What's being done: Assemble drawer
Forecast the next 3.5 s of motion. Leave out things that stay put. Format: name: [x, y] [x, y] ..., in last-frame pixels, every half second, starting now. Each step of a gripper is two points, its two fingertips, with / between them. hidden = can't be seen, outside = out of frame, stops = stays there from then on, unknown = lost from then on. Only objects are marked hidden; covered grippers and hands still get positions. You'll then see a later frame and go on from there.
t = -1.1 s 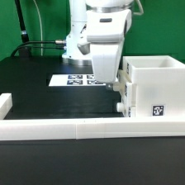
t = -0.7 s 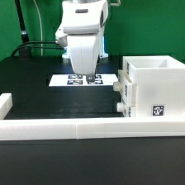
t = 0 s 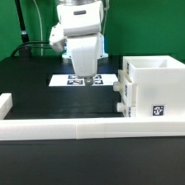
white drawer with knob: [144, 87] [144, 87] [148, 87] stops
gripper: [89, 81]/[88, 67] [104, 83]/[101, 68] [120, 83]/[119, 68] [106, 82]/[107, 66] [98, 73]/[100, 60] [98, 62]/[103, 50] [97, 63]/[103, 51] [104, 57]/[116, 48]

